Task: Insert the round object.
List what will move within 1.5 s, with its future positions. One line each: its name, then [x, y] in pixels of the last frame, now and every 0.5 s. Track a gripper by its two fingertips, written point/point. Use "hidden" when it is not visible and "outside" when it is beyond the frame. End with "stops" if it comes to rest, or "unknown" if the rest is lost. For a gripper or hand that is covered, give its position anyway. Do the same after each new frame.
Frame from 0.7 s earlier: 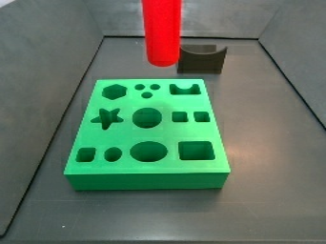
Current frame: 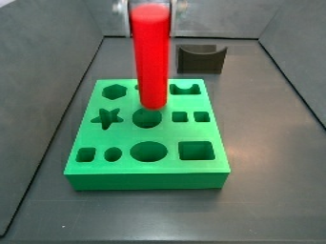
red cylinder: [151, 55] [149, 66] [149, 72] [149, 79]
robot gripper: [128, 36]/[172, 35] [126, 46]/[170, 44] [126, 52]/[170, 51] [127, 59]/[170, 58]

